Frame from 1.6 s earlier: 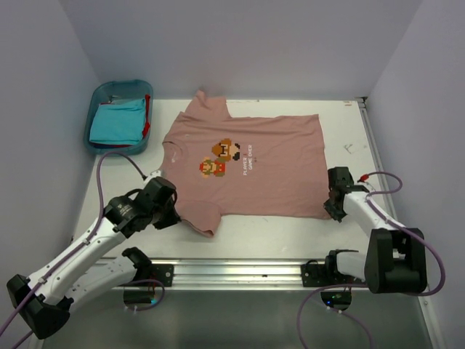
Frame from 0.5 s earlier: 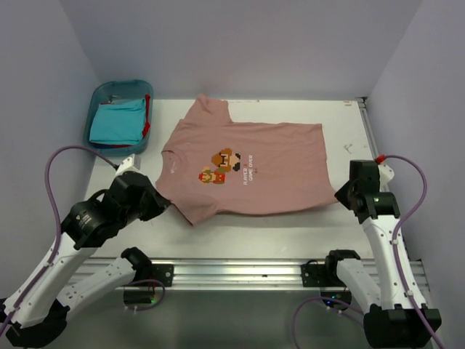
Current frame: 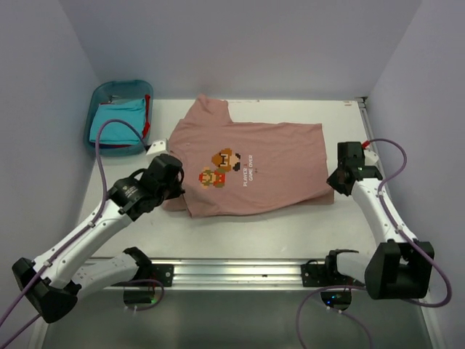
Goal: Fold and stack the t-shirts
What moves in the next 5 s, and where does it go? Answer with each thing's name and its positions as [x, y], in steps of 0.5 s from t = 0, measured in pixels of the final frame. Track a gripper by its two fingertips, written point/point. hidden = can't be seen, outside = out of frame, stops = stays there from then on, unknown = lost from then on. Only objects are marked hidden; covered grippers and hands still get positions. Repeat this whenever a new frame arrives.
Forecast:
robot's left gripper: [179, 185]/[179, 185] [172, 168]/[172, 168] [175, 166]/[175, 166] [173, 164]/[173, 164] [179, 152]/[179, 152] [165, 142]/[189, 135] [183, 178]/[203, 171] [192, 180]/[208, 169] [191, 183]/[204, 172] [194, 185]/[205, 175] [197, 182]/[203, 176]
robot's right gripper: [335, 186]/[335, 186] [331, 177]/[331, 177] [332, 173]/[332, 173] [331, 174]/[331, 174] [330, 174]/[330, 174] [322, 155]/[339, 167] [267, 169]/[286, 171] [271, 169]/[291, 170] [274, 171]/[294, 172] [277, 172]/[295, 173] [279, 172]/[292, 173]

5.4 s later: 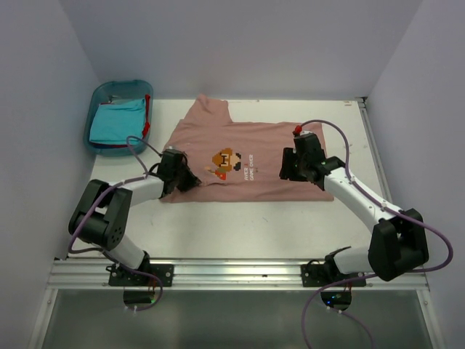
robot's left gripper: [200, 181]/[200, 181] [205, 163]/[205, 163] [209, 159]/[219, 153] [211, 149]/[223, 144] [206, 160]/[206, 160] [206, 166]/[206, 166] [216, 157]/[216, 157] [217, 145]/[224, 142] [175, 97]/[185, 88] [182, 102]/[189, 92] [191, 105]/[196, 94]

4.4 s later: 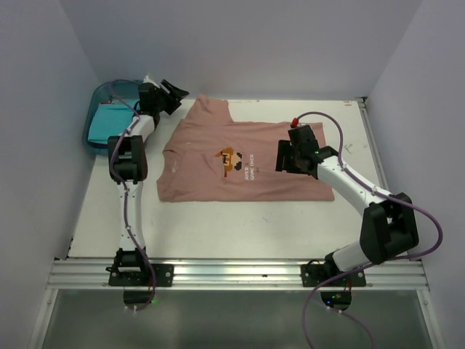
pink printed t-shirt: [243, 158] [243, 158] [243, 158] [243, 158] [243, 158] [243, 158] [243, 158] [241, 170] [240, 192] [240, 201] [240, 201]
robot's left gripper: [181, 103]/[188, 93] [189, 105]/[194, 94] [198, 109]/[204, 99] [176, 76]/[188, 69] [193, 158]/[193, 158] [190, 175]/[190, 175] [188, 183]/[188, 183] [190, 199]/[190, 199] [183, 233]/[183, 233] [175, 230]/[175, 230] [181, 158]/[186, 157]
robot's right gripper: [278, 167]/[293, 169] [278, 168]/[294, 170] [278, 169]/[294, 170] [279, 172]/[295, 174] [303, 177]/[303, 177] [307, 184]/[307, 184] [304, 188]/[304, 188] [302, 196]/[302, 196] [308, 221]/[308, 221] [309, 221]/[309, 221] [292, 171]/[317, 178]

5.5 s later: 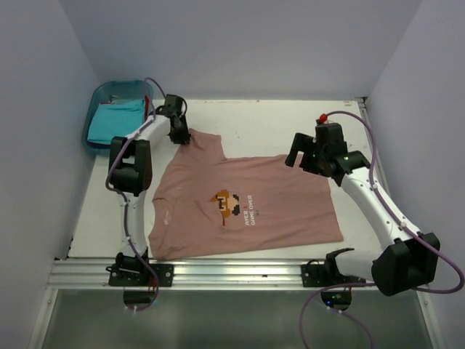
robot's left gripper: [185, 142]/[188, 141] [185, 132]/[190, 130] [187, 133]/[191, 130] [183, 135]/[188, 131] [181, 131]/[187, 128] [179, 133]/[185, 130] [189, 133]/[191, 132] [192, 132]/[192, 132] [187, 110]/[187, 110] [187, 114]/[187, 114] [187, 116]/[187, 116]
robot's right gripper: [287, 161]/[310, 168] [287, 165]/[311, 171] [287, 165]/[311, 172] [287, 166]/[311, 172] [287, 166]/[311, 172] [287, 166]/[311, 172] [288, 167]/[312, 173] [312, 166]/[320, 170] [316, 150]/[332, 161] [314, 150]/[325, 158] [319, 154]/[319, 154]

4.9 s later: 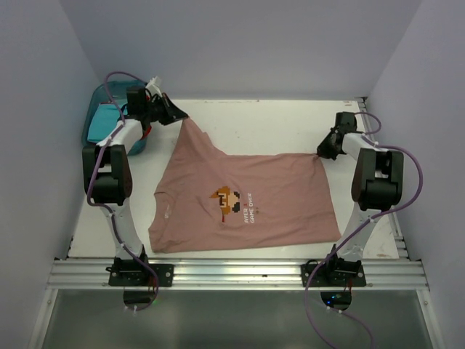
pink printed t-shirt: [240, 197] [243, 187] [243, 183] [244, 187] [245, 195] [246, 198] stops
robot's left gripper: [187, 115]/[187, 115] [188, 110]/[188, 110] [187, 109]/[187, 109] [177, 118]/[177, 118] [171, 147]/[171, 147] [166, 167]/[166, 167] [167, 180]/[167, 180] [167, 187]/[167, 187] [166, 198]/[168, 197] [153, 182]/[174, 173] [190, 175]/[191, 175]
robot's right gripper: [319, 154]/[319, 154] [322, 146]/[322, 146] [324, 140]/[324, 140] [331, 150]/[331, 150] [333, 170]/[333, 170] [333, 182]/[333, 182] [334, 186]/[334, 186] [333, 189]/[333, 189] [328, 188]/[337, 194] [334, 176]/[336, 177] [317, 180]/[317, 180]

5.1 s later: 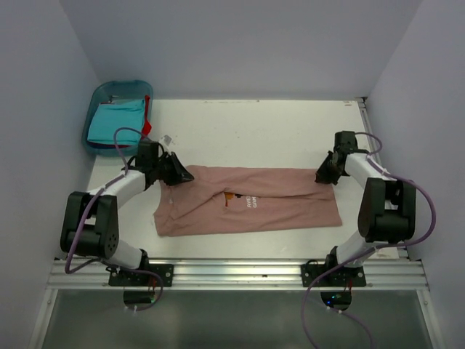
pink printed t-shirt: [246, 200] [246, 193] [246, 186] [246, 175] [245, 176] [242, 179] stops
robot's left gripper: [192, 178]/[193, 177] [191, 186]/[191, 186] [199, 160]/[199, 160] [210, 134]/[210, 134] [219, 129]/[220, 128] [222, 123]/[223, 122] [211, 85]/[216, 83] [199, 138]/[206, 137] [191, 156]/[197, 155] [190, 163]/[196, 162] [190, 164]/[196, 163]
robot's right gripper: [317, 180]/[317, 180] [313, 182]/[313, 182] [314, 183]/[314, 183] [306, 200]/[306, 200] [288, 212]/[288, 212] [280, 230]/[280, 230] [256, 194]/[274, 196] [228, 138]/[246, 136] [222, 126]/[236, 125] [217, 127]/[231, 125] [220, 126]/[225, 126]

